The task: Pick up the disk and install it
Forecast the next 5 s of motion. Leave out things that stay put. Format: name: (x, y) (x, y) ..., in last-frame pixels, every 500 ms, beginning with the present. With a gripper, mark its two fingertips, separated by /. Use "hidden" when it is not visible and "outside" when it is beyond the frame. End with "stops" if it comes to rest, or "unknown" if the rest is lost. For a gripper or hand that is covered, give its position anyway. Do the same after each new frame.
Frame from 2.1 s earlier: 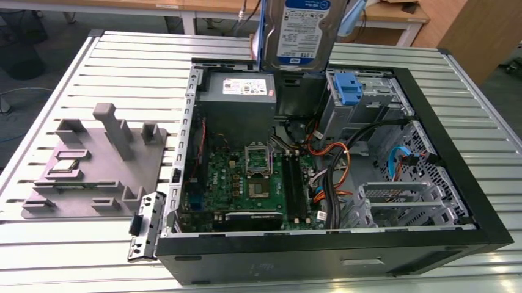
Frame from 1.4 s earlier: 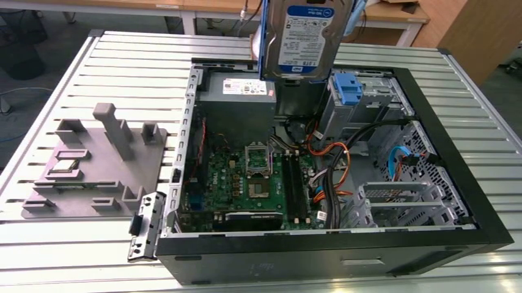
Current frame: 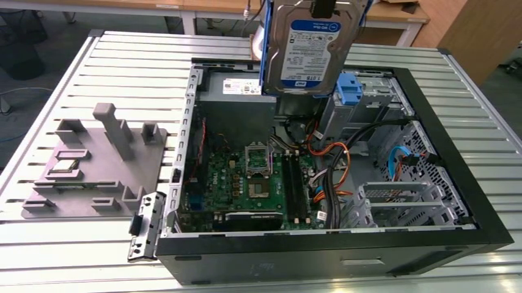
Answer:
hard drive in blue caddy: (311, 42) (311, 43) (311, 44) (312, 46) (312, 47) (312, 49) (313, 53) (313, 56) (313, 60) (315, 67) (317, 73)
gripper: (315, 4)/(318, 16) (315, 5)/(318, 16) (315, 6)/(318, 18) (315, 8)/(319, 20) (315, 9)/(319, 21) (315, 12)/(318, 24) (314, 16)/(318, 28) (315, 20)/(318, 33) (316, 26)/(320, 39) (318, 32)/(322, 46) (320, 39)/(324, 53)

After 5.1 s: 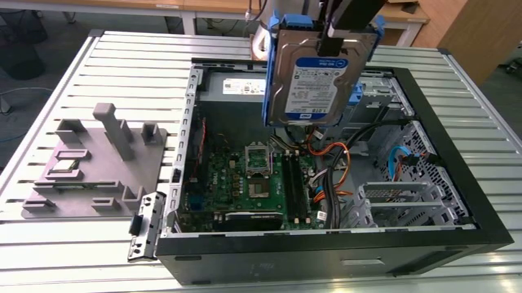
hard drive in blue caddy: (317, 74) (319, 80) (321, 87) (323, 94) (326, 103) (329, 109) (333, 115) (343, 116) (354, 118) (360, 125) (368, 130)
gripper: (320, 40)/(325, 54) (322, 46)/(327, 61) (324, 53)/(329, 69) (327, 61)/(332, 77) (330, 69)/(335, 86) (333, 77)/(338, 95) (337, 81)/(343, 100) (348, 83)/(354, 101) (359, 86)/(366, 104) (365, 93)/(372, 112) (372, 99)/(380, 119)

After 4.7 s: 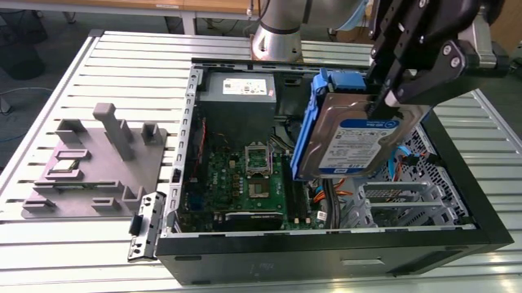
hard drive in blue caddy: (363, 128) (371, 132) (382, 135) (396, 136) (410, 137) (426, 139) (433, 142) (440, 145) (445, 147) stops
gripper: (368, 96)/(375, 115) (376, 101)/(384, 121) (387, 105)/(395, 125) (401, 106)/(410, 126) (418, 107)/(429, 127) (438, 108)/(449, 128) (452, 111)/(464, 131) (453, 115)/(465, 135) (459, 118)/(471, 137) stops

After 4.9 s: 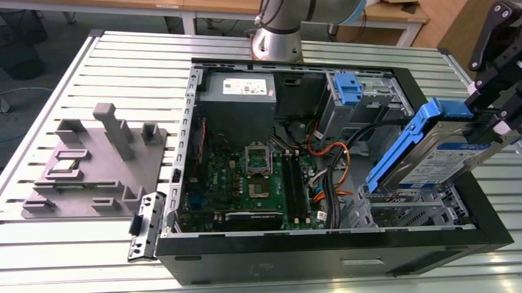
gripper: (461, 119)/(473, 138) (464, 120)/(476, 139) (461, 123)/(473, 143) (461, 124)/(473, 143) (461, 126)/(473, 145) (460, 127)/(472, 146) (459, 128)/(471, 147) stops

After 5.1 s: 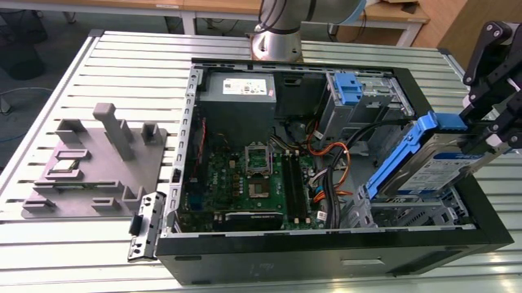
hard drive in blue caddy: (444, 157) (443, 158) (442, 159) (442, 160) (441, 160) (441, 161) (440, 162) (438, 164) (435, 168) (431, 172) (427, 176)
gripper: (456, 130)/(468, 149) (455, 131)/(466, 150) (455, 131)/(466, 150) (455, 132)/(466, 151) (453, 134)/(464, 153) (452, 135)/(463, 154) (451, 135)/(462, 154) (449, 138)/(459, 157) (445, 142)/(455, 161) (440, 147)/(450, 166) (436, 152)/(445, 170)

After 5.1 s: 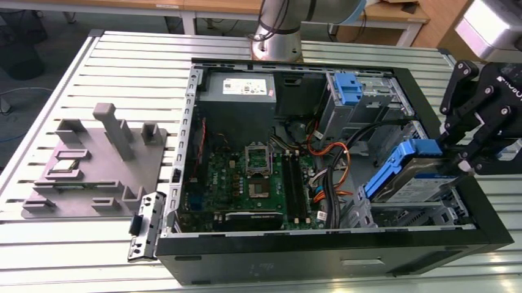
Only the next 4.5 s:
hard drive in blue caddy: (427, 177) (427, 177) (424, 179) (420, 182) (417, 185) (415, 187) (412, 190) (411, 192) (409, 193) (407, 195)
gripper: (435, 152)/(444, 170) (435, 152)/(444, 171) (433, 154)/(442, 172) (429, 158)/(438, 176) (425, 163)/(433, 181) (422, 167)/(430, 185) (419, 171)/(426, 188) (418, 171)/(426, 189) (416, 174)/(423, 191) (412, 177)/(419, 194)

